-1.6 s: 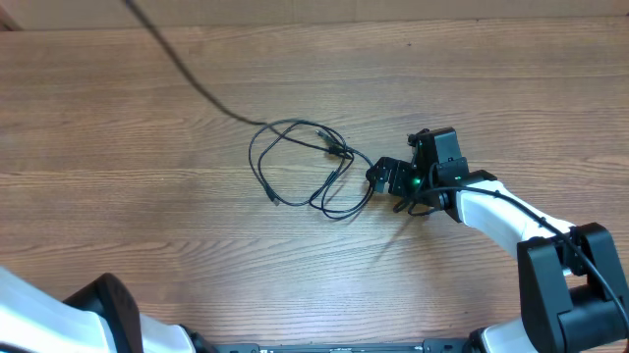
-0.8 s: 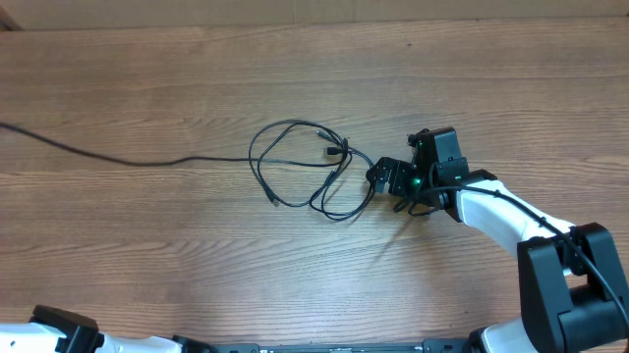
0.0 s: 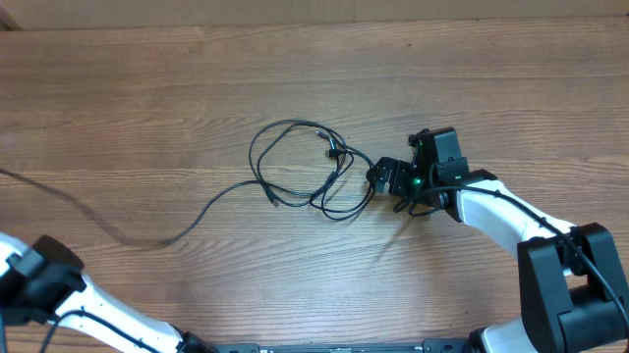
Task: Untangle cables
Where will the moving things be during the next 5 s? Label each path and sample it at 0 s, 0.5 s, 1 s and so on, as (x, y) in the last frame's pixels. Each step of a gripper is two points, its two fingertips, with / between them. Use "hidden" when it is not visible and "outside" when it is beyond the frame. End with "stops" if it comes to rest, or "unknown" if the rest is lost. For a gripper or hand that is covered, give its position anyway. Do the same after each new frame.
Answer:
long black cable: (197, 211) (195, 209) (193, 207) (192, 206) (192, 206) (192, 206) (188, 207) (182, 208) (152, 188) (128, 186) (86, 204)
short black cable: (307, 161) (307, 161) (307, 161) (307, 161) (307, 161) (307, 161) (306, 160) (304, 159) (295, 153) stops
robot's left gripper: outside (2, 136)/(38, 92) (180, 85)/(226, 89) (252, 148)/(282, 169) (276, 163)/(290, 192) (294, 169)/(303, 195) (296, 185)/(299, 195) (293, 195)/(293, 195) (305, 140)/(305, 140) (244, 118)/(244, 118) (45, 140)/(45, 140)
robot's right gripper: (374, 177)/(411, 187) (374, 177)/(411, 187) (374, 177)/(411, 188) (384, 176)/(421, 187) (391, 175)/(429, 185) stops

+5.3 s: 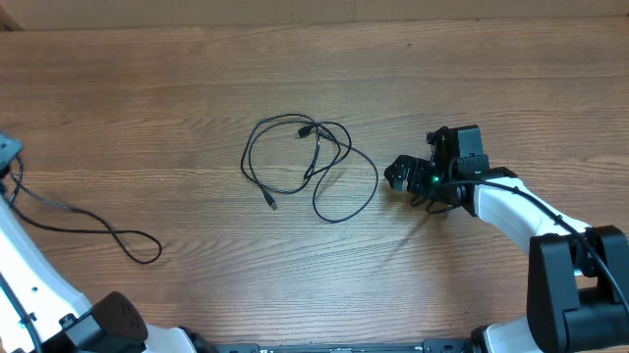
robot's left gripper: outside outside (11, 224)/(11, 212) (18, 228)/(35, 183) (113, 137)/(156, 113) (244, 124)/(286, 133) (318, 145)/(350, 173) (306, 156)/(339, 185) (336, 161)/(348, 174) (336, 167)/(337, 169) (340, 159)/(342, 161)

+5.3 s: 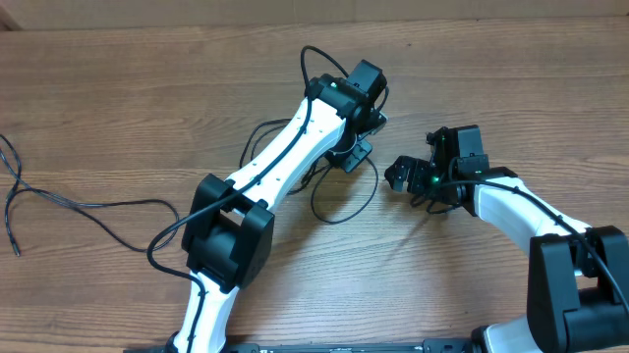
short black cable: (297, 153) (265, 118) (234, 83) (117, 120) (93, 73) (119, 82) (141, 97) (153, 104) stops
robot's left gripper: (342, 159)/(342, 159) (337, 38)/(337, 38) outside outside outside (6, 19)/(6, 19) (120, 67)/(120, 66) (133, 82)/(135, 81) (114, 97)/(157, 76) (189, 83)/(230, 78) (285, 102)/(320, 112)

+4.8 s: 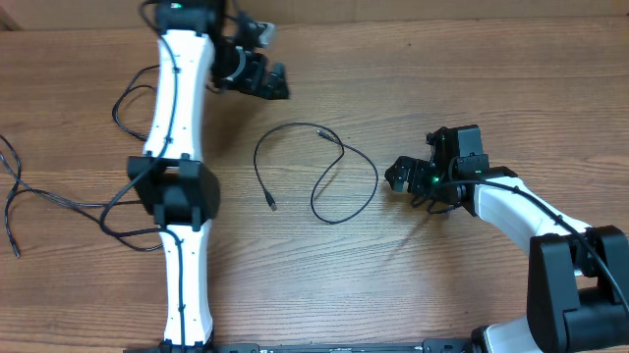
black USB cable: (317, 169) (317, 169) (317, 169) (316, 166) (292, 132) (182, 15) (30, 108) (42, 65) (43, 69) (36, 102) (47, 86)
robot's left gripper: (254, 88)/(291, 94) (313, 126)/(348, 141) (314, 157)/(348, 173) (321, 180)/(324, 182) (315, 118)/(315, 118) outside outside outside outside outside outside

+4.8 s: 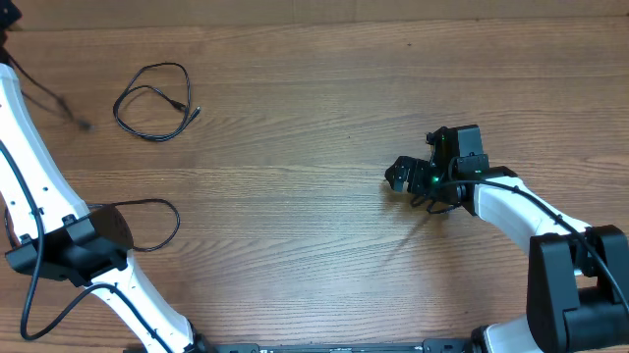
black USB cable: (37, 86) (57, 90) (54, 111) (52, 116) stops
robot's left gripper: outside (0, 39)/(0, 39) outside/(27, 54) (16, 92)/(58, 61) (80, 97)/(125, 74) (150, 94)/(199, 82) (214, 127)/(266, 131) (239, 173)/(293, 180) (245, 191)/(299, 189) stops
robot's right gripper: (392, 176)/(430, 186) (392, 176)/(430, 186) (392, 176)/(430, 186) (392, 176)/(430, 186) (394, 175)/(433, 186) (412, 136)/(458, 146) (424, 133)/(473, 142) (424, 139)/(473, 148) stops

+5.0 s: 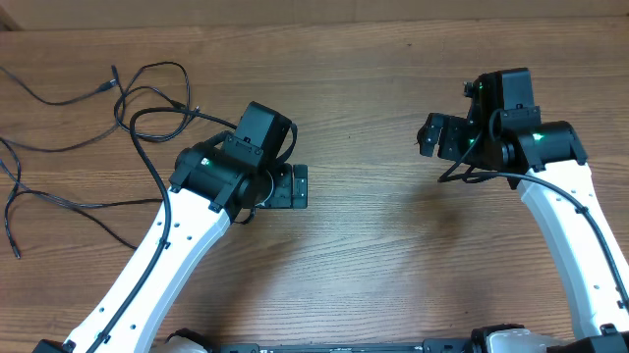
robot's left gripper: (245, 191)/(299, 189) (245, 191)/(299, 189) (245, 191)/(299, 189) (246, 172)/(300, 178) (239, 154)/(288, 182) (203, 173)/(259, 198) (180, 196)/(235, 204) (178, 205)/(231, 209) stops

